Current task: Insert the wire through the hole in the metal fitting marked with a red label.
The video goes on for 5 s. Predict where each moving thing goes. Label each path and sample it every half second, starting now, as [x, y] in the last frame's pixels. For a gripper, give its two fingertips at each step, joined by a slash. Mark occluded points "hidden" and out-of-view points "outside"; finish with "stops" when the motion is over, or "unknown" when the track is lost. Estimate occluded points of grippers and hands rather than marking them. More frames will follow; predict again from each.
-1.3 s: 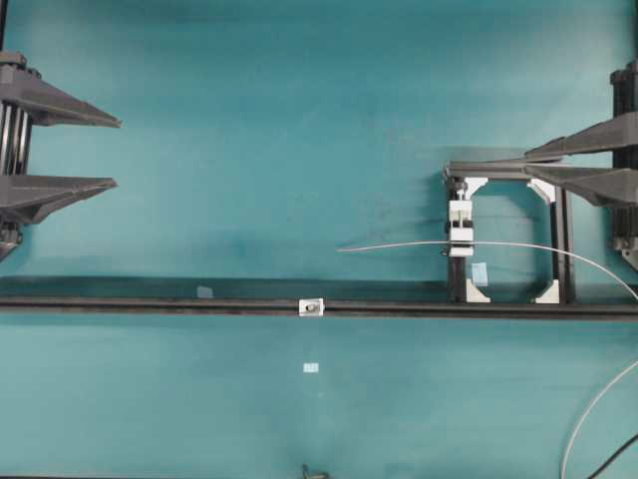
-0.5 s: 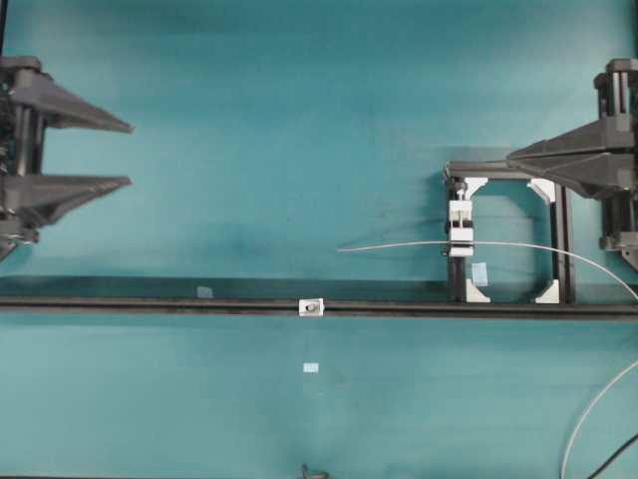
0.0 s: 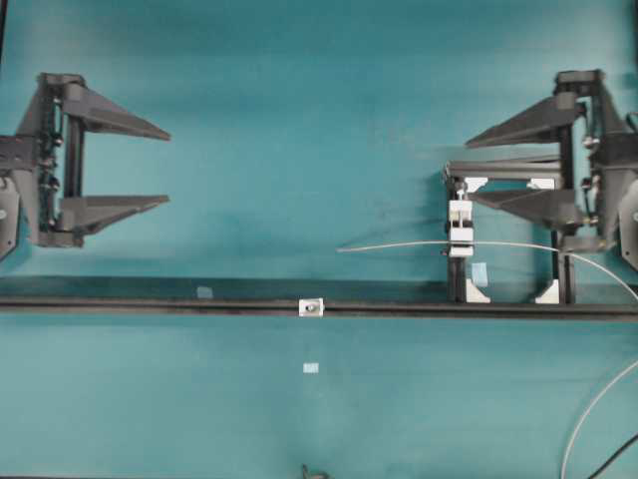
robot's left gripper: [173, 147]/[170, 199] [214, 169]/[212, 216] [222, 173]/[220, 219] [221, 174]/[220, 219] [221, 174]/[220, 219] [219, 175]/[217, 220] [218, 175]/[217, 220] [218, 175]/[217, 220] [218, 175]/[217, 220] [223, 168]/[221, 215] [222, 177]/[218, 228]
robot's right gripper: [478, 202]/[477, 142] [439, 216]/[442, 163] [422, 226]/[428, 182] [413, 240]/[420, 198] [398, 251]/[405, 209] [393, 256]/[400, 215] [392, 254]/[397, 225] [394, 240]/[394, 238] [395, 237]/[396, 235] [415, 225]/[415, 224] [433, 224]/[433, 222]

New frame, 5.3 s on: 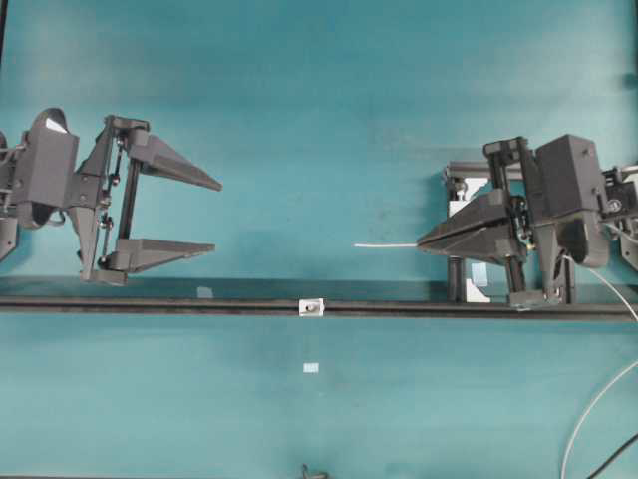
thin white wire: [548, 250] [537, 269] [525, 288] [520, 295] [527, 292] [528, 291] [528, 291] [527, 294] [524, 296] stops
robot's left gripper: [220, 195]/[213, 246] [218, 231]/[207, 283] [220, 258]/[207, 307] [229, 263]/[221, 310] [239, 267]/[232, 312] [242, 271]/[235, 316] stops
robot's right gripper: [431, 243]/[431, 242] [412, 286]/[411, 284] [393, 309]/[393, 308] [392, 312]/[392, 310] [404, 318]/[404, 316] [407, 316]/[407, 315] [407, 316]/[407, 315] [403, 319]/[403, 317] [397, 320]/[397, 318] [394, 317]/[394, 316] [389, 311]/[389, 310]

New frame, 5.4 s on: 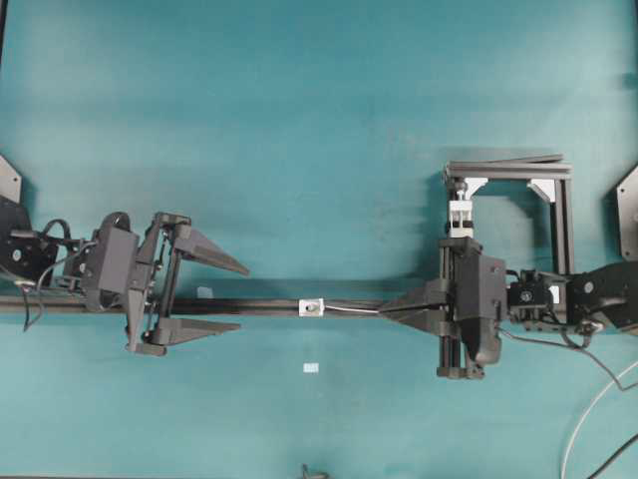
thin white wire: [518, 297] [516, 297] [511, 297] [505, 298] [500, 300] [495, 303] [493, 303] [492, 303] [492, 303] [492, 306] [491, 310]
robot's left gripper: [243, 275]/[236, 319] [243, 275]/[236, 319] [245, 276]/[238, 320] [249, 278]/[242, 323] [251, 281]/[244, 325] [255, 284]/[248, 328] [272, 289]/[266, 333] [280, 295]/[277, 322] [279, 309]/[279, 309] [277, 309]/[277, 309] [273, 308]/[273, 308]
robot's right gripper: [388, 311]/[388, 309] [385, 311]/[385, 309] [377, 307]/[377, 305] [362, 303]/[363, 302] [350, 302]/[350, 300] [339, 303]/[339, 302] [336, 303]/[336, 301] [336, 302]/[336, 301] [336, 303]/[336, 301] [335, 303]/[336, 301] [332, 322]/[337, 277]

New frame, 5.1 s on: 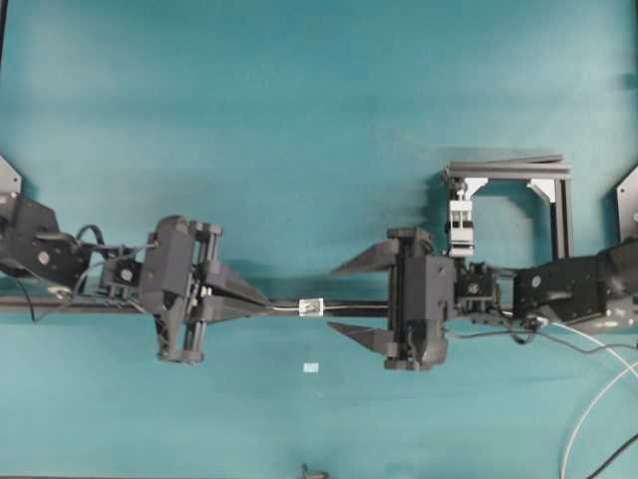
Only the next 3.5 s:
thin white wire: [490, 311] [482, 333] [473, 343] [471, 339] stops
robot's left gripper: [267, 307]/[267, 307] [223, 298]/[223, 298] [192, 298]/[192, 298] [195, 300]/[195, 300] [202, 263]/[191, 325] [204, 238]/[197, 300] [203, 213]/[196, 278] [203, 210]/[196, 276]
robot's right gripper: [333, 332]/[340, 268] [346, 330]/[351, 265] [347, 330]/[353, 265] [347, 330]/[353, 265] [347, 330]/[353, 265] [363, 324]/[366, 255] [369, 294]/[376, 225] [378, 288]/[383, 218]

